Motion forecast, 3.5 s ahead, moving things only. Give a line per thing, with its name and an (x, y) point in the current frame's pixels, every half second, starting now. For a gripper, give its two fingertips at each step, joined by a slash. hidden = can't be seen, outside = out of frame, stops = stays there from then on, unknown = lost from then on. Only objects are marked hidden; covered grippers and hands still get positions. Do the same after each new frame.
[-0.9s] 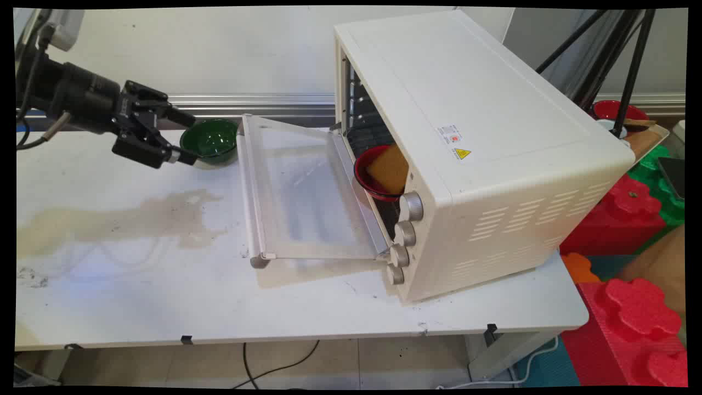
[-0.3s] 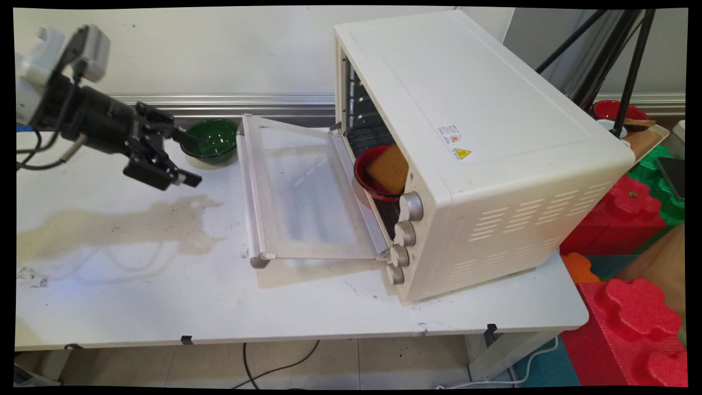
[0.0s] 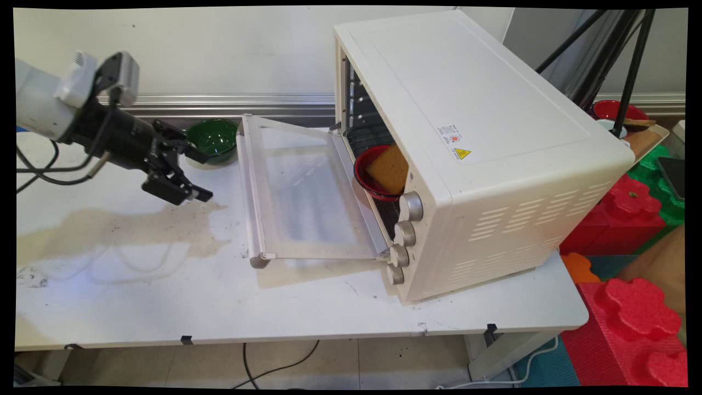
black robot gripper: (212, 196)/(207, 159) (222, 209)/(217, 172) (225, 216)/(222, 180) (237, 210)/(235, 192) (242, 204)/(240, 194) (247, 200)/(246, 195) (254, 195)/(253, 190) (263, 184)/(262, 180)

